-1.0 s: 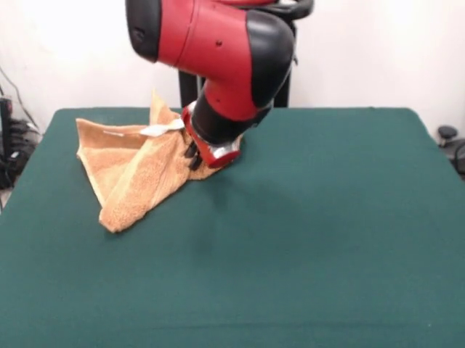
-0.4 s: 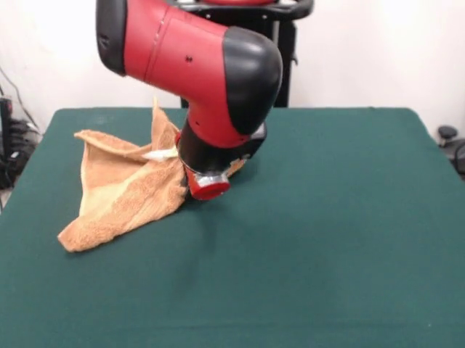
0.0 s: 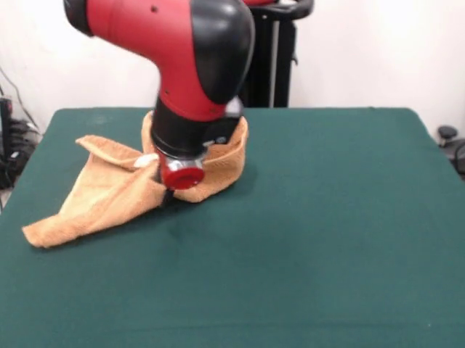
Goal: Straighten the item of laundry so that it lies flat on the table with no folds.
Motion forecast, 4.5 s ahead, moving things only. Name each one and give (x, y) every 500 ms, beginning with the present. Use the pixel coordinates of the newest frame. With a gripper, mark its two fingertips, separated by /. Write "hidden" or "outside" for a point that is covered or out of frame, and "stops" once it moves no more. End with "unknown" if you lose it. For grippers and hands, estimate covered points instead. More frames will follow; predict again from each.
orange towel: (144, 180) (136, 177) (127, 170) (125, 166) (113, 165) (120, 181) stops
gripper: (158, 201)/(155, 189) (128, 198)/(124, 178) (112, 187)/(108, 168) (83, 172)/(80, 154) (52, 163)/(49, 147) (16, 151)/(11, 136) (3, 157)/outside outside outside outside

